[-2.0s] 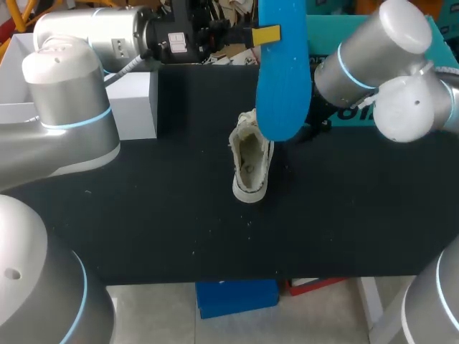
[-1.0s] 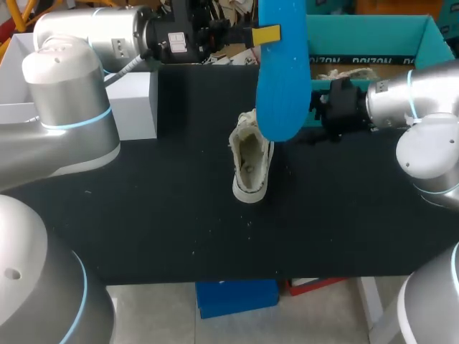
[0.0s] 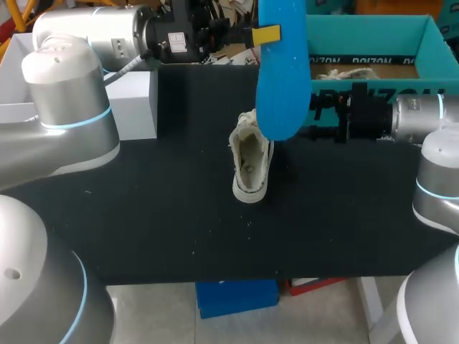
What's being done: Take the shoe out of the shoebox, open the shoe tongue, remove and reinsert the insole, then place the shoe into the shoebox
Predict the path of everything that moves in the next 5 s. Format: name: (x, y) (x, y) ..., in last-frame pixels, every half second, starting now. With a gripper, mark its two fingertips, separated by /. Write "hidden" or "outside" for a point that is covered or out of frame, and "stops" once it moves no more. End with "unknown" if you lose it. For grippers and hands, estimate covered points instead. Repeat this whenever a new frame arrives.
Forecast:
white insole with blue underside: (284, 67) (289, 64) (287, 71) (284, 99) (269, 133) (261, 156) (255, 173) (252, 178) (249, 183) (250, 194) (249, 177)
robot's left gripper: (280, 30)/(279, 31) (294, 49)/(293, 51) (292, 51)/(292, 54) (284, 101)/(283, 105) (269, 134)/(269, 137) (274, 166)/(274, 169) (261, 192)/(260, 195) (251, 203)/(250, 205) (256, 209)/(255, 210) (258, 223)/(258, 224) (251, 203)/(251, 204)

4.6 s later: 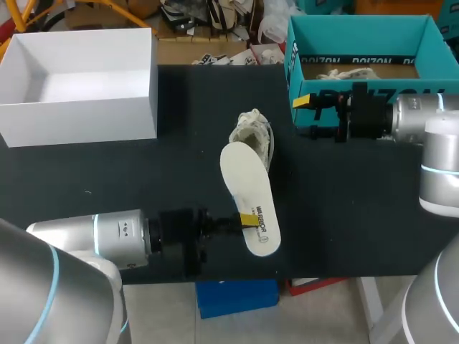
white insole with blue underside: (250, 196) (249, 173) (248, 150) (250, 135) stops
robot's left gripper: (258, 222)/(257, 223) (250, 197)/(250, 198) (255, 172)/(254, 173) (258, 159)/(257, 160) (258, 159)/(258, 160) (258, 159)/(258, 160) (258, 159)/(258, 160) (258, 159)/(258, 160) (258, 159)/(258, 160) (249, 146)/(240, 158) (241, 137)/(220, 160)
robot's right gripper: (292, 105)/(294, 128) (292, 105)/(294, 128) (292, 105)/(294, 128) (292, 105)/(294, 128) (288, 107)/(290, 129) (271, 115)/(274, 135) (263, 120)/(265, 136) (254, 128)/(256, 138) (254, 134)/(254, 135) stops

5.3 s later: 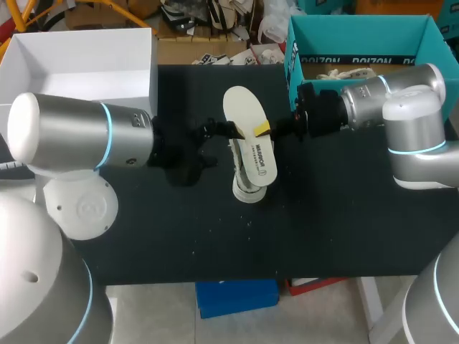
robot's left gripper: (243, 136)/(220, 160) (263, 139)/(234, 157) (269, 138)/(233, 153) (275, 140)/(235, 151) (280, 148)/(239, 156) (280, 145)/(241, 153) (269, 123)/(231, 132) (262, 99)/(225, 109) (258, 89)/(223, 101) (265, 107)/(229, 119) (270, 134)/(231, 145)

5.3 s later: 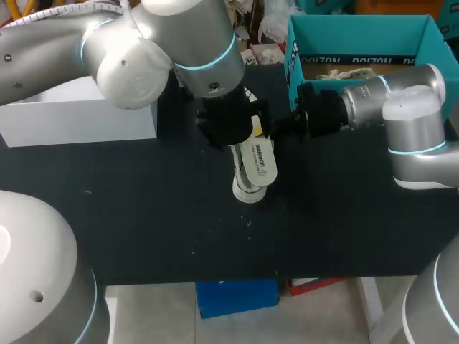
white insole with blue underside: (250, 135) (250, 135) (250, 135) (250, 135) (250, 135) (250, 135) (250, 135) (250, 135) (249, 141) (247, 148) (226, 176)
robot's left gripper: (265, 136)/(227, 147) (239, 137)/(203, 150) (232, 133)/(204, 151) (229, 128)/(208, 152) (222, 129)/(207, 154) (225, 132)/(216, 156) (235, 124)/(232, 145) (247, 124)/(246, 135) (252, 126)/(252, 128) (248, 138)/(248, 140) (229, 165)/(228, 166)
robot's right gripper: (253, 134)/(254, 135) (253, 134)/(254, 135) (253, 134)/(254, 135) (253, 134)/(254, 135) (253, 134)/(254, 135) (253, 134)/(254, 135) (253, 134)/(254, 135) (253, 134)/(254, 135) (253, 134)/(254, 135) (265, 114)/(272, 130) (292, 109)/(306, 132)

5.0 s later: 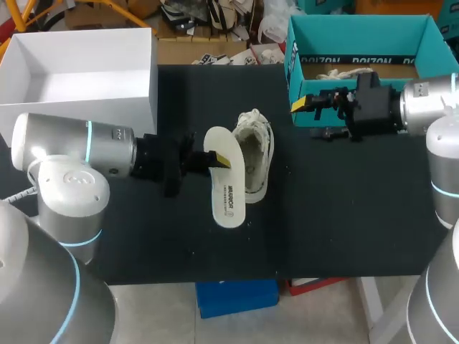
white insole with blue underside: (226, 176) (210, 195) (213, 202) (218, 205) (229, 192) (239, 182) (242, 179) stops
robot's left gripper: (229, 165)/(228, 166) (213, 185)/(212, 186) (216, 194)/(215, 196) (226, 194)/(225, 196) (239, 180)/(238, 181) (246, 178)/(244, 180) (250, 177)/(248, 178) (250, 171)/(249, 172) (253, 165)/(243, 173) (246, 175)/(236, 183) (246, 182)/(244, 184)
robot's right gripper: (292, 109)/(306, 132) (324, 119)/(345, 143) (342, 129)/(367, 154) (349, 129)/(373, 154) stops

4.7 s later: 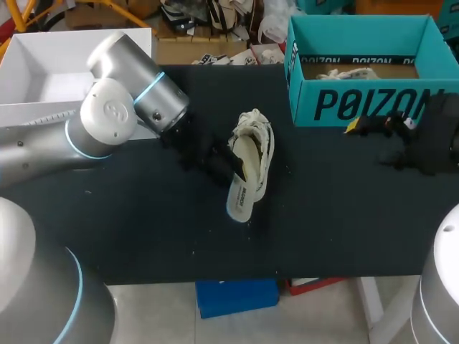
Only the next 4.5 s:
white insole with blue underside: (244, 178) (246, 180) (248, 182) (250, 183) (244, 177) (244, 179) (246, 178) (248, 170) (248, 162) (248, 162)
robot's left gripper: (247, 181)/(237, 188) (246, 180)/(245, 181) (248, 183)/(247, 184) (245, 192)/(244, 193) (239, 184)/(238, 184) (237, 188)/(236, 189) (242, 186)/(241, 187) (243, 178)/(242, 178) (245, 172)/(244, 173) (247, 168)/(246, 169)

